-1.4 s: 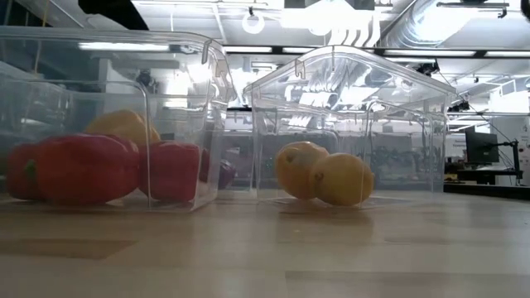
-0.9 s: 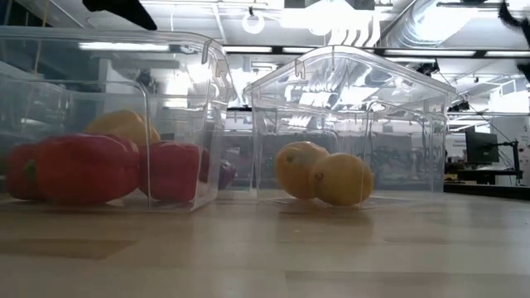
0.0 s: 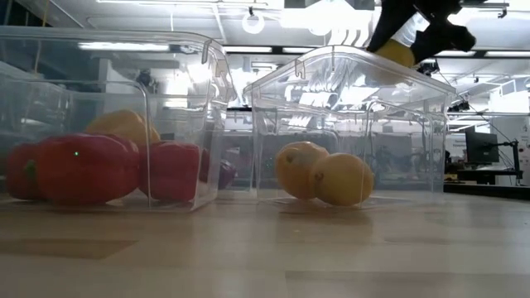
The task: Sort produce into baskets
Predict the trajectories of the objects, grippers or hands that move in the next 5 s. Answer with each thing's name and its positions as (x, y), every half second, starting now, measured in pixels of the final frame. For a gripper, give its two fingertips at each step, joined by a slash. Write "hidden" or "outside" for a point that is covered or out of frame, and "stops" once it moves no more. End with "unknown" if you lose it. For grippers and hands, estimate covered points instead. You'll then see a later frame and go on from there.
pale yellow lemon: (391, 61) (386, 100) (382, 139) (376, 172) (376, 176) (385, 177) (391, 177) (405, 177) stops
clear plastic bin: (349, 128) (349, 128) (349, 128) (349, 128) (349, 128) (350, 128) (360, 127) (373, 126) stops
robot's left gripper: outside outside outside outside outside (222, 0)/outside outside (190, 1)/outside (91, 1)/outside outside outside
robot's right gripper: (370, 58)/(392, 74) (339, 30)/(359, 52) (327, 41)/(351, 69) (338, 61)/(365, 90) (387, 66)/(397, 80) (416, 93)/(416, 93) (437, 102)/(437, 102) (448, 78)/(448, 78) (385, 54)/(385, 54) (383, 63)/(383, 63) (387, 67)/(387, 67)

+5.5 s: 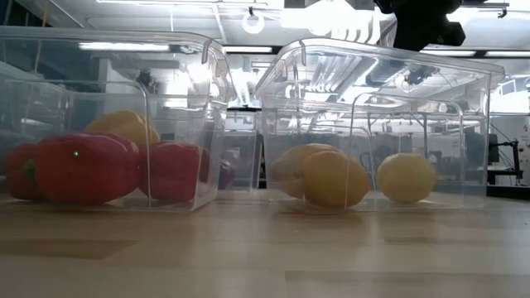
dark purple plum: hidden hidden (196, 20) (220, 89) (228, 132) (235, 168) (237, 173) stops
robot's left gripper: outside outside (197, 35)/(209, 21) (214, 103)/(230, 94) (217, 99)/(235, 90) (194, 93)/(213, 87) (137, 116)/(162, 121) (127, 157)/(155, 160) (129, 166)/(156, 170) (146, 127)/(166, 128) (193, 87)/(212, 79)
robot's right gripper: (391, 68)/(391, 68) (390, 68)/(390, 68) (343, 42)/(343, 42) (324, 21)/(324, 21) (320, 14)/(320, 14) (323, 18)/(323, 18) (323, 28)/(323, 28) stops

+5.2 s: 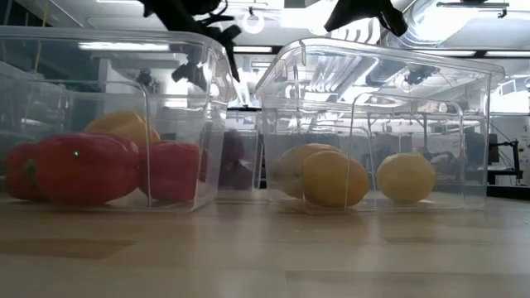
dark purple plum: (229, 148) (235, 172) (226, 171) stops
red bell pepper: hidden hidden hidden hidden hidden hidden hidden hidden hidden (149, 7) (138, 37)
robot's left gripper: (216, 94)/(234, 84) (201, 23)/outside outside (193, 4)/outside (193, 5)/outside (193, 4)/outside (194, 4)/outside outside outside outside outside
robot's right gripper: (324, 30)/(324, 30) (331, 38)/(331, 38) (346, 32)/(346, 33) outside outside outside outside outside outside outside/(147, 21) outside/(142, 25)

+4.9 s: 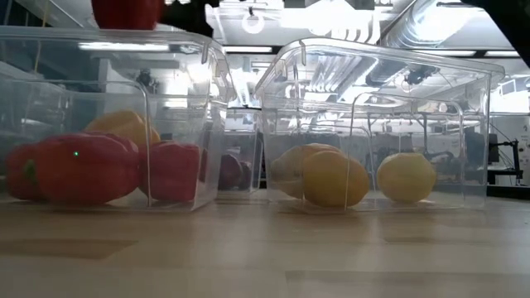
pale yellow lemon: (406, 178) (406, 178) (406, 178) (406, 178) (406, 178) (406, 178) (406, 178) (406, 178) (406, 178) (406, 178) (424, 178)
red bell pepper: (128, 3) (170, 139) stops
yellow lemon: hidden hidden hidden hidden hidden hidden hidden hidden (326, 24) (339, 42) (382, 151)
robot's left gripper: outside outside outside outside outside outside outside outside (316, 24)/(329, 14) (324, 46)/(342, 27) (296, 28)/outside
robot's right gripper: outside/(131, 12) outside/(201, 29) outside/(315, 20) outside/(391, 24) outside outside outside outside outside outside outside

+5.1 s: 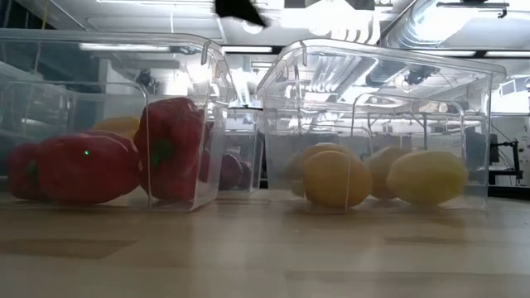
yellow lemon: hidden hidden hidden hidden hidden hidden hidden (165, 86) hidden hidden (373, 14)
robot's left gripper: (267, 32)/outside (148, 76)/(168, 74) (110, 131)/(140, 135) (119, 150)/(151, 153) (114, 141)/(139, 155) (104, 160)/(126, 176) (108, 167)/(128, 180) (143, 113)/(155, 116) (251, 17)/(260, 4) (369, 38)/(383, 15) (361, 48)/(377, 20)
robot's right gripper: outside outside outside outside/(355, 23) (343, 18)/(360, 39) (344, 22)/(361, 43) (345, 22)/(361, 44) (345, 23)/(362, 42) outside outside outside

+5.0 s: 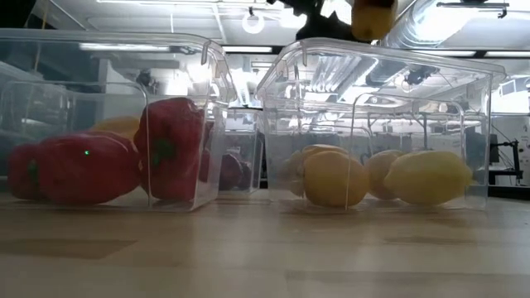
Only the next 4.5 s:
yellow lemon: (373, 14) (383, 173) (381, 178) stops
dark purple plum: hidden hidden hidden hidden hidden hidden hidden hidden (234, 77) (238, 120)
robot's left gripper: (361, 48)/(377, 20) (327, 27)/outside outside outside outside outside outside (171, 33)/(186, 20) (226, 80)/(239, 67) (222, 84)/(239, 68)
robot's right gripper: outside outside outside outside outside outside outside/(345, 1) outside/(343, 0) outside outside

